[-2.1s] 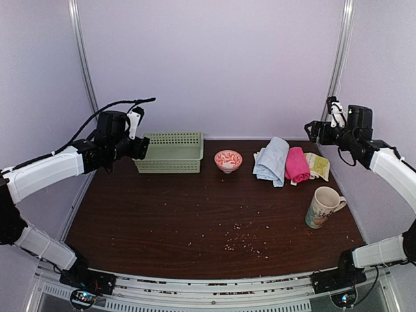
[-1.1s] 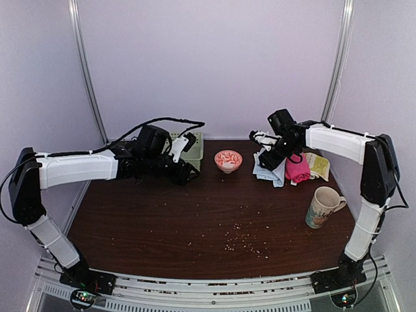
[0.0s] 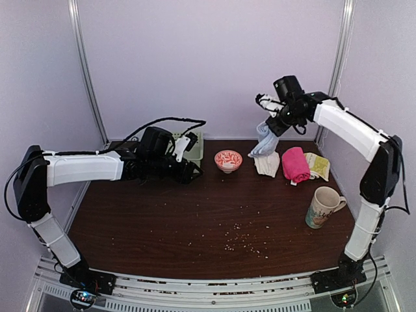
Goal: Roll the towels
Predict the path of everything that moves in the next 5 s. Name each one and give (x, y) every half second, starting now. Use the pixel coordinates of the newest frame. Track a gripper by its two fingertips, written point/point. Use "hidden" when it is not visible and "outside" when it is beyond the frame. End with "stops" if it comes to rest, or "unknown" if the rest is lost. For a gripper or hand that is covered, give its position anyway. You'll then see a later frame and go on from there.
light blue towel: (265, 140) (239, 135) (226, 205) (226, 206) (225, 206) (216, 197) (201, 178) (218, 187) (229, 194) (229, 193) (231, 184)
robot's left gripper: (192, 167)/(202, 173) (179, 156)/(191, 160) (186, 191)/(191, 195) (186, 219)/(193, 226) (184, 215)/(192, 221) (171, 199)/(181, 205) (133, 172)/(146, 174) (183, 212)/(186, 215) (209, 239)/(212, 248) (217, 237)/(220, 246) (209, 224)/(210, 224)
robot's right gripper: (272, 126)/(272, 125) (253, 131)/(255, 129) (266, 187)/(267, 185) (250, 226)/(251, 216) (243, 221)/(244, 213) (229, 198)/(229, 198) (231, 98)/(231, 98) (260, 148)/(261, 148) (268, 136)/(268, 136) (267, 138)/(267, 138) (271, 136)/(271, 136)

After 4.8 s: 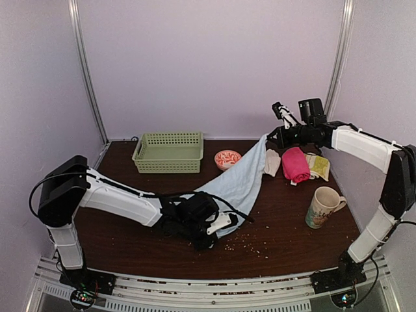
light blue towel: (229, 192) (229, 176) (214, 175) (219, 218) (206, 218) (204, 218) (204, 218) (199, 216) (194, 213) stops
robot's left gripper: (216, 238)/(216, 238) (175, 158)/(176, 158) (134, 160)/(135, 160) (132, 170)/(133, 170) (117, 186)/(137, 191) (118, 196)/(136, 197) (117, 195)/(135, 196) (116, 196)/(133, 196) (116, 197)/(129, 196) (123, 192)/(132, 192) (126, 197)/(134, 198)
robot's right gripper: (269, 137)/(269, 137) (286, 110)/(286, 110) (310, 124)/(310, 124) (291, 148)/(293, 147) (289, 167)/(293, 164) (282, 239)/(280, 231) (276, 250)/(273, 241) (267, 221)/(267, 220) (269, 186)/(269, 186) stops

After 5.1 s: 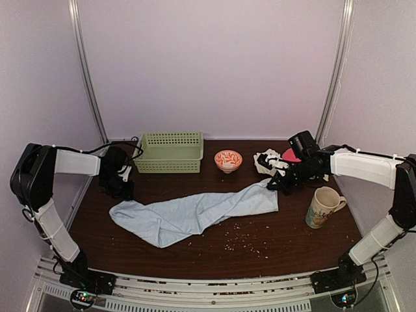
light blue towel: (194, 213) (195, 209) (203, 148) (191, 177) (184, 200) (198, 181) (186, 156) (196, 214) (197, 219) stops
robot's left gripper: (126, 197)/(132, 198) (125, 185)/(125, 185) (94, 122)/(94, 122) (59, 115)/(59, 115) (72, 136)/(73, 136) (92, 135)/(92, 135) (53, 125)/(53, 125) (69, 138)/(70, 138) (113, 168)/(119, 169) (106, 171)/(116, 171) (113, 219)/(115, 219)
robot's right gripper: (268, 187)/(268, 187) (273, 165)/(273, 165) (296, 116)/(296, 116) (320, 116)/(320, 116) (309, 153)/(309, 153) (298, 140)/(298, 140) (322, 136)/(322, 136) (317, 168)/(317, 168) (285, 167)/(289, 164) (285, 162)/(290, 157) (285, 220)/(286, 216)

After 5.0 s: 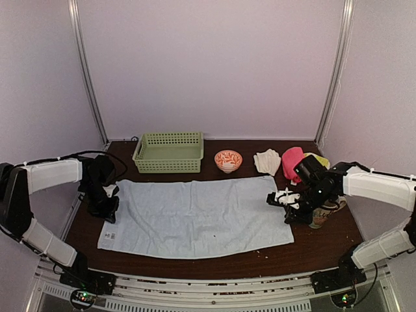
robot's left gripper: (113, 221)/(115, 221) (111, 234)/(112, 234) (111, 242)/(114, 243) (106, 204)/(118, 203) (113, 181)/(123, 181) (116, 170)/(126, 169) (116, 170)/(126, 169) (117, 171)/(127, 170) (117, 171)/(127, 170) (114, 173)/(125, 172) (115, 182)/(124, 180)
robot's right gripper: (285, 222)/(286, 218) (288, 236)/(288, 234) (295, 247)/(294, 245) (297, 238)/(296, 232) (281, 179)/(283, 177) (280, 179)/(284, 177) (279, 181)/(283, 178) (277, 184)/(280, 182) (276, 185)/(279, 184) (279, 179)/(280, 179) (278, 175)/(278, 175)

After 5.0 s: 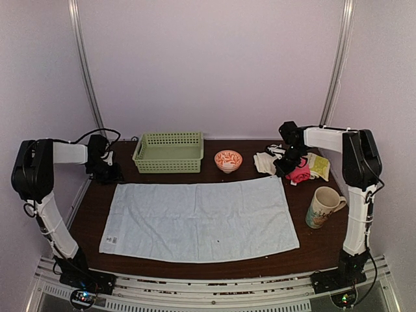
light blue towel: (200, 221) (200, 221) (200, 221) (200, 220) (200, 215) (201, 211) (202, 209) (202, 205) (200, 201) (200, 208) (201, 214)
robot's left gripper: (115, 182)/(124, 180) (114, 184)/(120, 183) (112, 186)/(119, 185) (117, 184)/(120, 183) (119, 182)/(119, 182) (117, 168)/(117, 168) (113, 170)/(113, 170) (107, 166)/(108, 166) (107, 163)/(107, 163) (106, 181)/(106, 181) (103, 196)/(103, 196)
robot's right gripper: (278, 175)/(278, 175) (278, 175)/(278, 175) (277, 175)/(277, 175) (276, 176)/(276, 176) (279, 173)/(279, 173) (283, 165)/(283, 165) (289, 163)/(289, 163) (291, 156)/(291, 156) (288, 161)/(288, 161) (293, 172)/(293, 172) (293, 187)/(293, 187)

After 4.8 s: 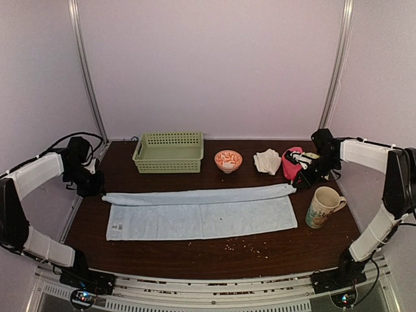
robot's left gripper: (104, 193)/(104, 193) (101, 202)/(101, 202) (101, 210)/(101, 210) (100, 217)/(101, 217) (97, 198)/(97, 198) (95, 210)/(95, 210) (90, 211)/(96, 209) (97, 210)/(104, 208) (106, 216)/(111, 215) (107, 203)/(113, 201) (104, 229)/(114, 225)
robot's right gripper: (294, 185)/(294, 185) (294, 194)/(294, 194) (296, 198)/(296, 198) (295, 205)/(295, 205) (295, 214)/(295, 214) (295, 217)/(295, 217) (297, 220)/(296, 215) (280, 200)/(282, 196) (280, 199)/(283, 194) (281, 184)/(286, 178) (286, 200)/(289, 192)

